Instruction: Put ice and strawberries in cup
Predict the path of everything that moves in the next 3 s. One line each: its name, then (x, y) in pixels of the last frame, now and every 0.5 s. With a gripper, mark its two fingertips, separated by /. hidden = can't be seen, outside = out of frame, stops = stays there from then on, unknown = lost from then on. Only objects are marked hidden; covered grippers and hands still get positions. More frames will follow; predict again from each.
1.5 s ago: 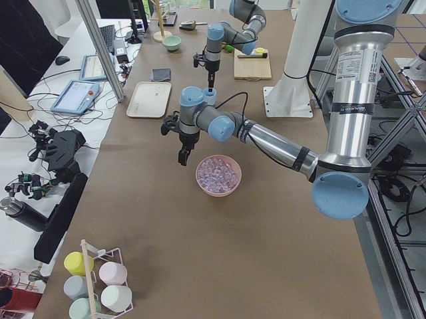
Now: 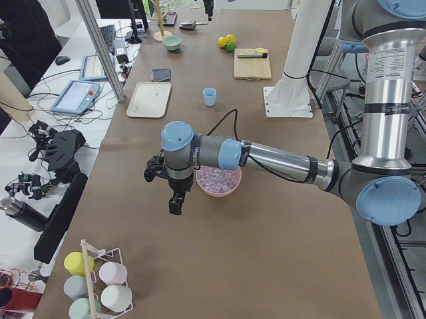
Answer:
robot's left gripper: (178, 212)/(187, 192) (182, 221)/(190, 199) (183, 233)/(190, 210) (183, 236)/(190, 213) stops
robot's right gripper: (210, 21)/(207, 14) (218, 8)/(216, 1) (221, 4)/outside (223, 4)/outside stops

